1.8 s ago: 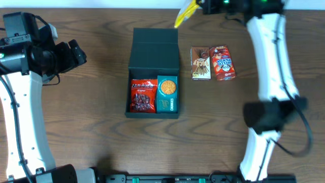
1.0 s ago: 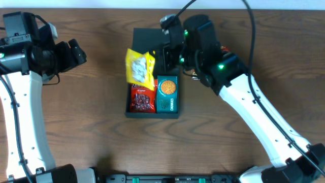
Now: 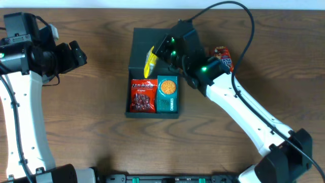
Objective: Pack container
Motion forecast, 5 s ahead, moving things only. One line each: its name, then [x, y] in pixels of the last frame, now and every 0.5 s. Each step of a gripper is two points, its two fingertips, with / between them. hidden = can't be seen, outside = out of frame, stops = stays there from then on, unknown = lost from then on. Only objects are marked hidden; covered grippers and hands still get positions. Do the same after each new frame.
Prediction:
yellow snack bag: [151, 63] [147, 63] [141, 60] [134, 54] [140, 74] [142, 83] [144, 89] [144, 90] [145, 92] [141, 91] [140, 91]
robot's right gripper: [155, 44]/[155, 44] [153, 45]/[153, 45] [145, 44]/[145, 44] [142, 48]/[142, 48] [138, 80]/[138, 80] [138, 89]/[138, 89] [140, 94]/[140, 94] [144, 94]/[144, 94] [146, 93]/[148, 91] [139, 90]/[147, 84] [141, 87]/[141, 87]

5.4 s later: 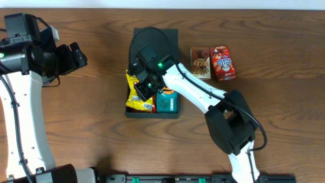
robot's right gripper: [139, 97]/[139, 97] [131, 82]/[131, 82] [136, 85]/[136, 85] [139, 89]/[139, 89] [133, 99]/[133, 99] [137, 106]/[137, 106] [151, 63]/[151, 63] [200, 51]/[222, 45] [196, 65]/[216, 59] [190, 69]/[208, 65] [188, 69]/[202, 66]

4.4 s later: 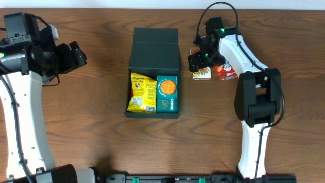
brown Pocky box: [201, 64] [197, 66] [197, 72] [198, 79] [199, 81] [199, 82] [197, 80] [193, 75] [173, 81] [154, 87] [143, 91]
robot's right gripper: [190, 69]/[209, 65] [188, 69]/[202, 66] [190, 60]/[204, 57] [180, 55]/[200, 49] [184, 79]/[206, 74] [188, 87]/[209, 83] [190, 84]/[203, 81] [191, 69]/[203, 67] [156, 74]/[167, 71] [136, 86]/[147, 85] [133, 92]/[154, 91]

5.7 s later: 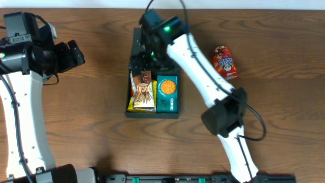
robot's right gripper: [133, 75]/[157, 72] [136, 88]/[136, 88] [134, 91]/[134, 91] [133, 92]/[133, 92] [141, 81]/[141, 81] [157, 98]/[157, 98] [156, 101]/[156, 101] [152, 104]/[152, 104] [166, 84]/[166, 84] [208, 60]/[229, 49] [217, 67]/[236, 56]

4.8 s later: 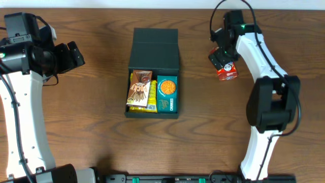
red Hello Panda box: [224, 63] [224, 63] [224, 61] [222, 49] [178, 56] [164, 92] stops
robot's left gripper: [56, 69]/[82, 57] [56, 69]/[82, 57] [56, 69]/[82, 57] [56, 70]/[81, 57] [56, 70]/[81, 57] [55, 69]/[81, 57] [55, 69]/[81, 57] [55, 69]/[81, 57] [56, 70]/[81, 58] [56, 69]/[81, 57] [63, 68]/[87, 56]
robot's right gripper: [216, 66]/[235, 54] [215, 70]/[234, 60] [217, 69]/[228, 63] [214, 53]/[225, 49] [171, 64]/[183, 61] [156, 97]/[168, 95] [156, 94]/[172, 94] [152, 92]/[176, 89] [158, 77]/[158, 77] [164, 89]/[164, 89] [163, 90]/[163, 90]

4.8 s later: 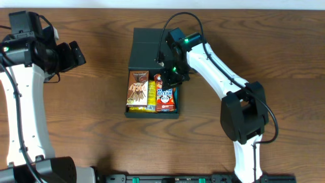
red Hello Panda box: [165, 93] [165, 93] [165, 93] [165, 93] [165, 93] [165, 93] [165, 94] [166, 99] [167, 101] stops
dark green box with hinged lid: [153, 74] [153, 74] [153, 74] [153, 74] [153, 74] [153, 72] [155, 68] [159, 65] [162, 66] [162, 71] [160, 79]
teal Chunkies cookie box: [167, 94] [167, 94] [167, 94] [167, 94] [167, 94] [167, 94] [167, 96] [169, 100] [170, 102] stops
robot's left gripper: [59, 69]/[84, 58] [93, 58]/[97, 56] [115, 56]/[115, 56] [126, 57]/[126, 56] [129, 61]/[129, 61] [131, 56]/[131, 56] [135, 54]/[135, 54] [140, 54]/[140, 54] [137, 49]/[137, 49] [134, 51]/[135, 51] [133, 62]/[133, 62]
robot's right gripper: [163, 90]/[163, 90] [165, 65]/[165, 65] [190, 54]/[190, 54] [185, 62]/[185, 62] [180, 66]/[180, 66] [175, 58]/[175, 58] [173, 57]/[173, 57] [172, 56]/[172, 56] [170, 45]/[170, 45] [156, 46]/[156, 46] [146, 53]/[146, 53]

